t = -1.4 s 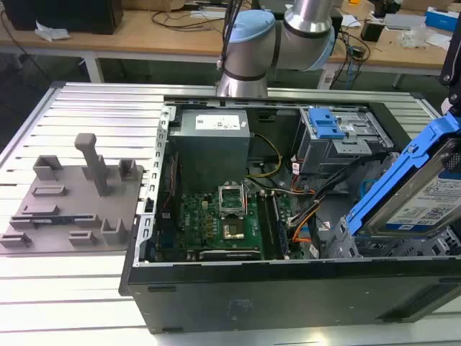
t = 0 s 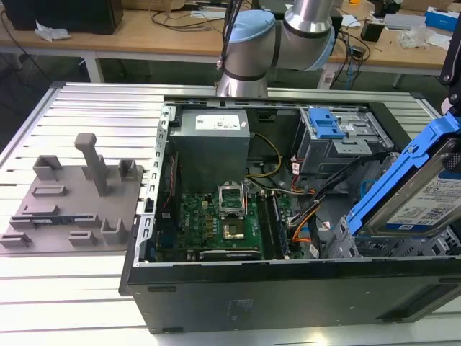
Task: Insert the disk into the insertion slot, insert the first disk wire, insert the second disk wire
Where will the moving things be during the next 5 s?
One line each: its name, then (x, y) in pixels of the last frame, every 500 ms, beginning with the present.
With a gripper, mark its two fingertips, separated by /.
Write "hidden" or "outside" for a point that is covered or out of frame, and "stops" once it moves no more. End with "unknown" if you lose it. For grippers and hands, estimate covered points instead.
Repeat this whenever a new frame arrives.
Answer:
hard disk in blue caddy: (435, 183) (435, 181) (435, 178) (434, 176) (441, 177) (444, 177) (444, 177) (445, 176) (445, 174) (439, 166) (437, 163)
gripper: (440, 144)/(458, 165) (438, 138)/(454, 160) (438, 138)/(454, 160) (440, 138)/(456, 160) (444, 139)/outside (445, 138)/outside (445, 138)/outside (445, 138)/outside (442, 134)/(458, 155) (435, 127)/(451, 146) (437, 128)/(453, 147)

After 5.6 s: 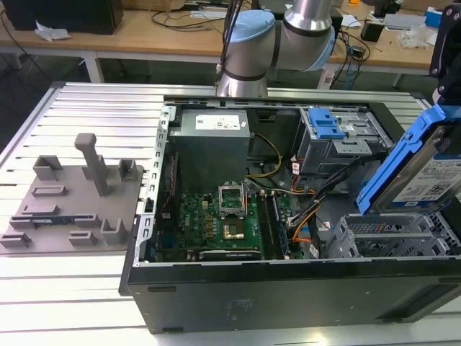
hard disk in blue caddy: (437, 164) (432, 169) (429, 172) (429, 174) (427, 176) (426, 177) (426, 179) (424, 181) (422, 185) (419, 189) (414, 194)
gripper: (432, 131)/(447, 150) (426, 137)/(440, 156) (425, 138)/(440, 157) (425, 141)/(438, 160) (423, 143)/(436, 162) (422, 145)/(435, 164) (422, 147)/(434, 166) (421, 149)/(433, 168) (419, 152)/(432, 171) (416, 158)/(428, 177) (411, 165)/(423, 184)

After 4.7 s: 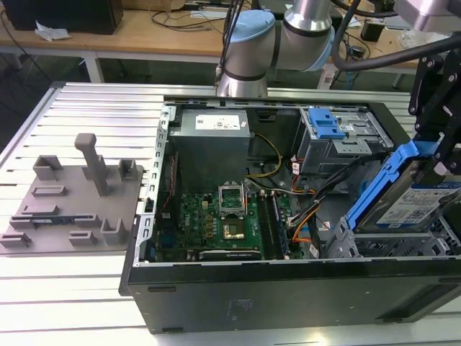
hard disk in blue caddy: (417, 191) (413, 196) (408, 202) (404, 207) (399, 213) (392, 220) (385, 228) (379, 235) (373, 241) stops
gripper: (414, 161)/(425, 180) (410, 167)/(421, 186) (404, 175)/(415, 194) (398, 183)/(408, 202) (395, 188)/(405, 207) (394, 185)/(406, 209) (393, 183)/(407, 212) (393, 183)/(408, 212) (393, 183)/(408, 213) (393, 183)/(408, 213) (388, 176)/(404, 202)

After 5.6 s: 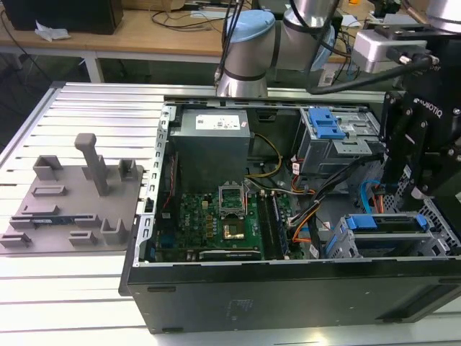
gripper: (392, 184)/(411, 208) (388, 175)/(406, 195) (380, 161)/(397, 179) (390, 166)/(411, 182) (396, 171)/(417, 185) (395, 171)/(414, 186) (392, 167)/(410, 181) (385, 155)/(401, 166) (394, 153)/(410, 164) (392, 156)/(407, 167) (392, 159)/(406, 170)

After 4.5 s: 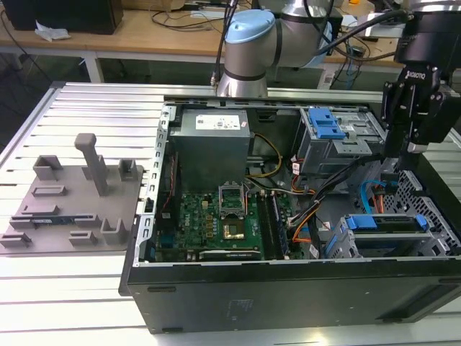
gripper: (392, 156)/(407, 167) (392, 159)/(406, 170) (395, 161)/(409, 172) (395, 162)/(408, 173) (392, 162)/(405, 172) (389, 164)/(402, 173) (390, 167)/(399, 173) (390, 168)/(399, 174) (390, 169)/(398, 175) stops

